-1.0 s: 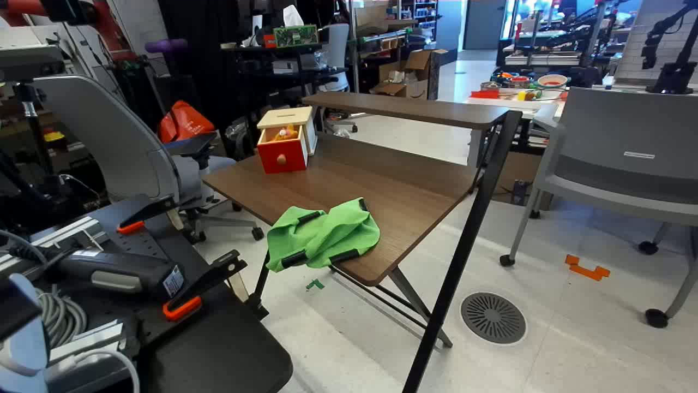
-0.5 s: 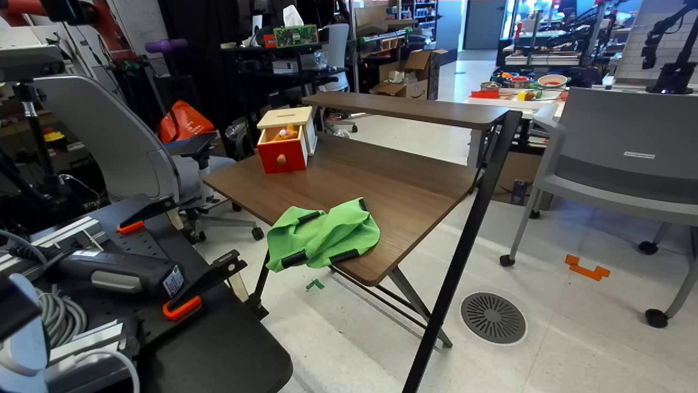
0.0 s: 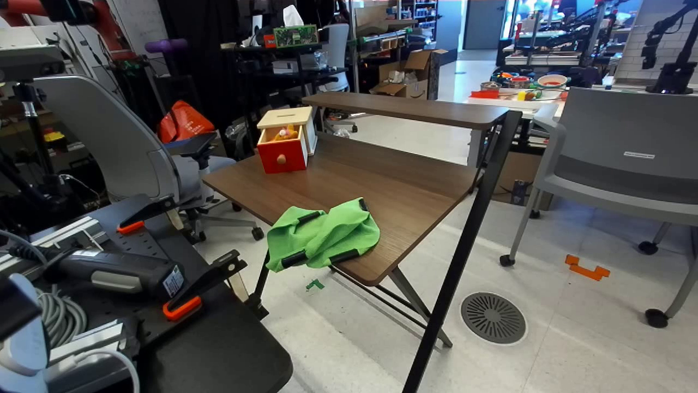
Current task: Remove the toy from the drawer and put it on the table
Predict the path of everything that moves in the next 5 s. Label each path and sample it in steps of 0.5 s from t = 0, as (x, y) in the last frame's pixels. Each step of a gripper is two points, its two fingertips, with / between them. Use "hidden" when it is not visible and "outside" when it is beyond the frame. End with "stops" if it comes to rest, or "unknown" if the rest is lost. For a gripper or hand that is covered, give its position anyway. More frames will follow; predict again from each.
small orange plush toy: (286, 135) (286, 135) (286, 135) (286, 135) (286, 135) (286, 135) (286, 135) (286, 135) (286, 135) (286, 134) (287, 121)
gripper: (67, 17)/(81, 22) (128, 41)/(135, 39) (211, 81)/(210, 71) (242, 94)/(240, 81) (252, 100)/(246, 89) (273, 121)/(260, 110) (278, 128)/(263, 119) (287, 133)/(270, 125) (294, 138)/(283, 133) (289, 139)/(287, 138) (288, 134)/(287, 133)

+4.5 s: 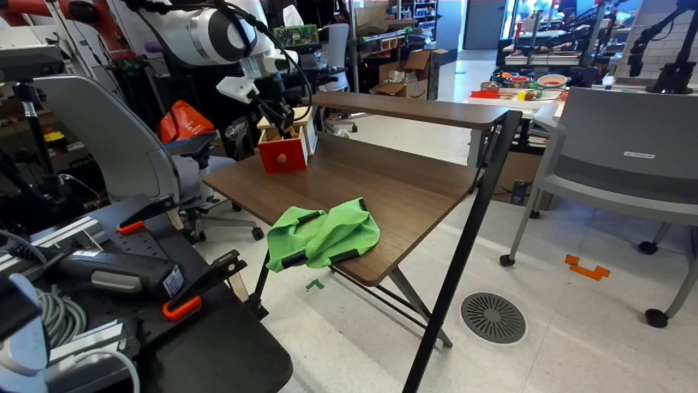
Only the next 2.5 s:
small orange plush toy: (286, 135) (287, 122) (288, 109) (288, 121) (276, 166) (273, 191)
gripper: (289, 139)/(286, 138) (288, 134)/(287, 134) (287, 105)/(286, 104) (292, 117)/(290, 117) (277, 167)/(276, 166) (271, 196)/(270, 194)

